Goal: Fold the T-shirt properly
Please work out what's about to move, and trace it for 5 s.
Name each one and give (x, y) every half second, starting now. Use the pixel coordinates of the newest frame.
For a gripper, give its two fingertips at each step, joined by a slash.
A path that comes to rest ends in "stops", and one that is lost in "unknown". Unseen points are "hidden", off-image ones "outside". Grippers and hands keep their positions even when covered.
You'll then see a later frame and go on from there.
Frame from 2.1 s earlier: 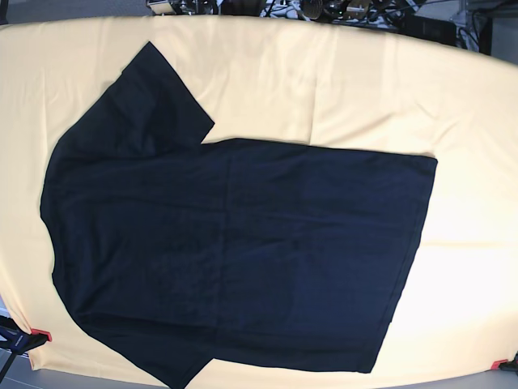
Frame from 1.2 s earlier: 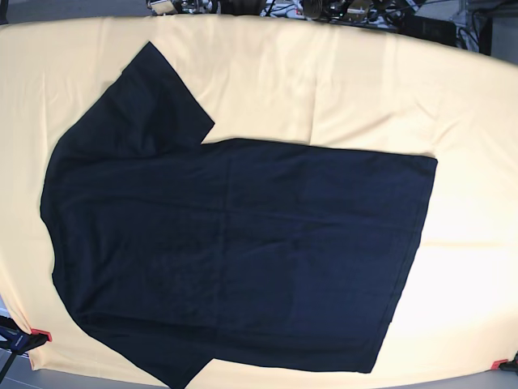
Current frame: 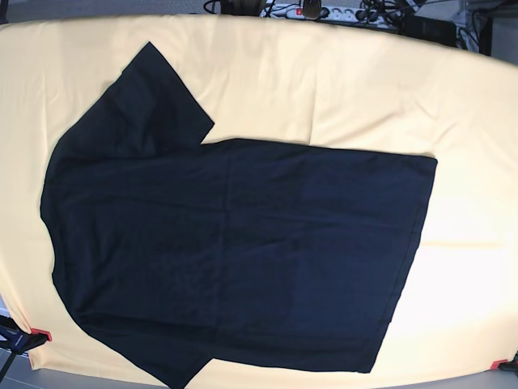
robot's left gripper: outside (385, 31)/(385, 30) (389, 102)/(389, 101) (424, 167)/(423, 167) (418, 181)/(417, 155) (399, 197)/(398, 171) (395, 193)/(395, 183) (398, 189)/(398, 187) stops
robot's right gripper: outside outside (74, 81)/(73, 82) (89, 138)/(87, 139) (107, 126)/(106, 127) (107, 126)/(106, 127) (107, 126)/(106, 127) (110, 118)/(90, 136) (93, 142)/(74, 156) (88, 140)/(69, 154) (83, 147)/(65, 159)

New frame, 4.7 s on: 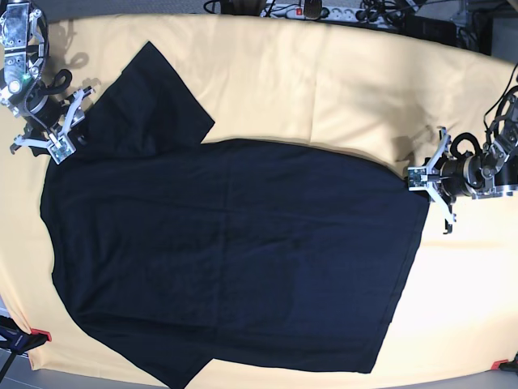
dark navy T-shirt: (219, 239) (219, 239) (219, 239) (219, 239) (219, 233) (219, 220) (217, 197) (219, 182) (219, 169) (219, 158) (216, 165)
robot's left gripper: (397, 189)/(397, 187) (398, 189)/(398, 187) (398, 190)/(398, 188) (396, 205)/(396, 203) (404, 197)/(404, 195) (405, 154)/(405, 152) (401, 114)/(401, 112) (411, 78)/(412, 76) (413, 68)/(413, 66) (416, 54)/(416, 52) (413, 73)/(414, 71)
robot's right gripper: (88, 138)/(69, 152) (89, 144)/(72, 156) (88, 139)/(87, 140) (83, 159)/(82, 160) (71, 157)/(70, 158) (67, 133)/(66, 134) (45, 93)/(43, 95) (53, 70)/(52, 72) (33, 60)/(32, 61) (36, 40)/(34, 41) (31, 74)/(30, 75)

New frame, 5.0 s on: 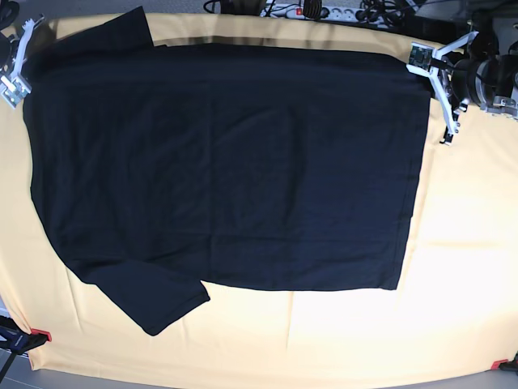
dark navy T-shirt: (216, 165) (213, 179) (211, 187) (210, 190) (210, 190) (210, 190) (210, 190) (212, 193) stops
robot's left gripper: (413, 73)/(414, 71) (391, 124)/(391, 122) (393, 160)/(392, 159) (384, 163)/(384, 161) (399, 206)/(390, 173) (397, 186)/(389, 146) stops
robot's right gripper: (31, 74)/(30, 75) (29, 114)/(27, 115) (54, 134)/(52, 135) (55, 146)/(54, 147) (59, 146)/(37, 162) (117, 84)/(99, 106) (143, 63)/(123, 82) (148, 64)/(139, 73) (129, 85)/(127, 88) (115, 146)/(113, 148) (117, 176)/(115, 178)

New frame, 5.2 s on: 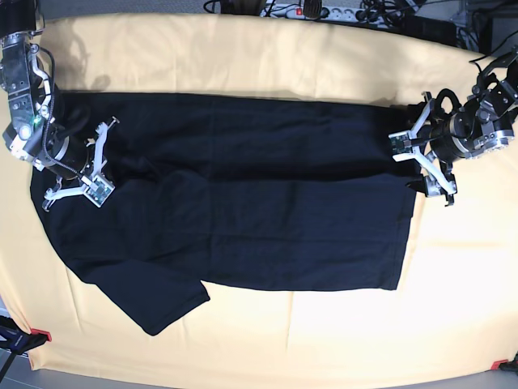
robot's left gripper: (397, 186)/(389, 146) (398, 186)/(389, 146) (406, 192)/(395, 153) (406, 192)/(395, 153) (406, 192)/(395, 153) (410, 195)/(397, 157) (383, 135)/(381, 94) (396, 141)/(395, 104) (395, 149)/(395, 114) (398, 172)/(394, 136) (386, 143)/(386, 142)
robot's right gripper: (124, 182)/(122, 184) (119, 209)/(98, 232) (114, 193)/(93, 216) (108, 163)/(88, 183) (100, 197)/(85, 211) (107, 208)/(91, 221) (142, 131)/(131, 150) (126, 73)/(113, 91) (127, 61)/(114, 79) (127, 61)/(114, 79) (112, 69)/(99, 86)

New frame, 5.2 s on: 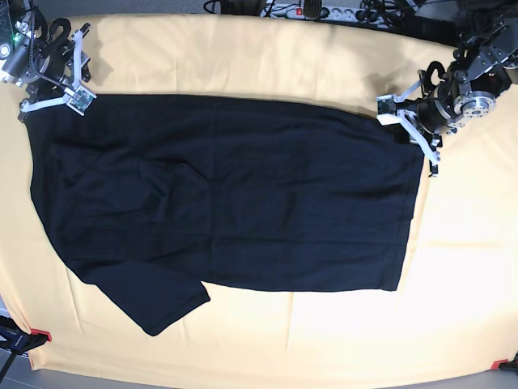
dark navy T-shirt: (213, 198) (214, 199) (215, 201) (216, 203) (214, 204) (213, 203) (214, 199) (218, 179) (220, 160) (219, 144) (220, 139)
robot's left gripper: (387, 144)/(386, 142) (388, 144)/(388, 143) (388, 144)/(388, 143) (388, 144)/(388, 143) (387, 144)/(386, 143) (388, 144)/(388, 143) (390, 148)/(390, 146) (396, 102)/(396, 101) (398, 73)/(399, 72) (400, 58)/(400, 57) (399, 74)/(407, 37)
robot's right gripper: (93, 77)/(79, 94) (78, 87)/(60, 108) (75, 98)/(58, 118) (66, 116)/(46, 134) (42, 134)/(20, 147) (64, 119)/(47, 134) (54, 115)/(53, 116) (54, 94)/(52, 95) (53, 53)/(51, 55) (46, 44)/(45, 46) (57, 34)/(42, 56)

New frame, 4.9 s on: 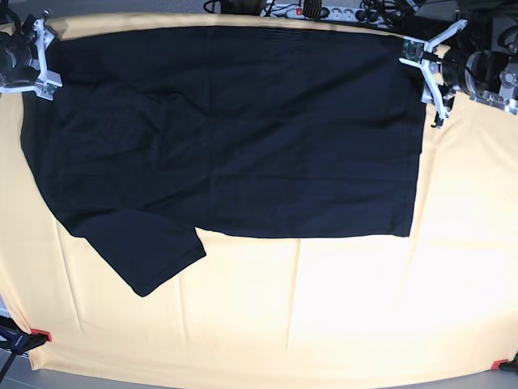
robot's left gripper: (399, 68)/(404, 44) (411, 92)/(418, 56) (420, 161)/(412, 124) (492, 237)/(461, 228) (450, 227)/(432, 234) (408, 243)/(385, 245) (377, 235)/(357, 236) (372, 231)/(372, 231) stops
robot's right gripper: (53, 34)/(38, 55) (45, 55)/(30, 79) (35, 116)/(13, 135) (43, 114)/(21, 132) (44, 116)/(22, 134) (44, 116)/(22, 134) (45, 117)/(22, 134) (40, 158)/(16, 172) (33, 209)/(16, 204) (48, 215)/(36, 204) (79, 222)/(66, 212)

